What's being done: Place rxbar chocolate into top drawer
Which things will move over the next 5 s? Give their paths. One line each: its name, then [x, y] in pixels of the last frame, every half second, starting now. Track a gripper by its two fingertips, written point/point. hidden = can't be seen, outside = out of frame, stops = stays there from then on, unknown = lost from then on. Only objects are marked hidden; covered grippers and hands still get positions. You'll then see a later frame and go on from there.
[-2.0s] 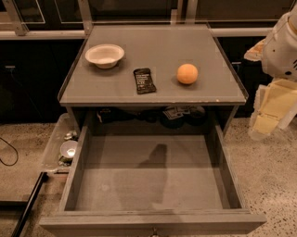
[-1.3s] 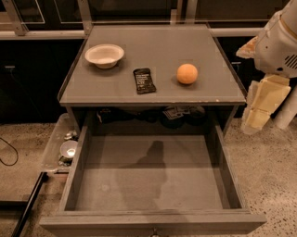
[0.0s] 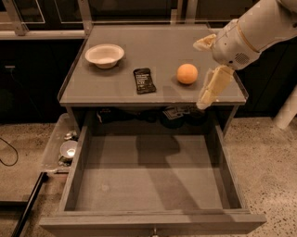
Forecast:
robot gripper: [200, 107]/[194, 45] [194, 108]/[191, 47] [178, 110]/[185, 55] [164, 102]/[178, 59] [154, 94]/[171, 58] [148, 89]/[167, 56] [145, 90]/[166, 57] [143, 90]/[165, 58] [140, 90]/[162, 59] [137, 91]/[160, 60] [137, 91]/[159, 60]

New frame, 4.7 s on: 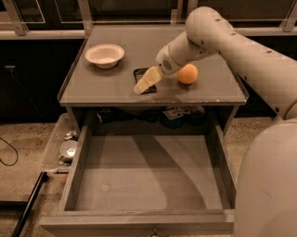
black rxbar chocolate bar: [145, 81] [145, 81] [145, 79] [144, 76] [142, 73] [144, 71] [145, 69] [154, 72] [175, 82] [197, 93] [206, 97]
robot gripper: [136, 91]/[159, 60] [137, 92]/[159, 61] [138, 89]/[156, 63] [139, 84]/[151, 68] [142, 80]/[148, 72] [146, 78]/[150, 70] [149, 76]/[152, 69] [159, 78]/[161, 70] [183, 88]/[184, 78] [207, 98]/[207, 87] [216, 101]/[216, 90]

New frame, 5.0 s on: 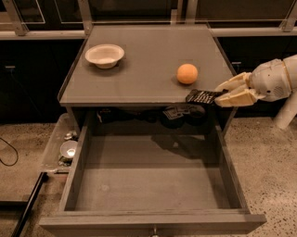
black rxbar chocolate bar: [206, 97] [206, 111] [199, 137] [190, 160] [183, 163] [178, 163] [173, 163] [170, 164] [170, 166] [171, 168] [171, 169]
robot gripper: [216, 101]/[216, 90] [215, 116]/[215, 104] [206, 142]/[207, 131] [196, 165]/[196, 153] [189, 168]/[189, 157] [184, 169]/[185, 157] [180, 169]/[180, 158] [178, 172]/[178, 156] [181, 180]/[181, 149] [185, 188]/[183, 142] [196, 188]/[192, 131]

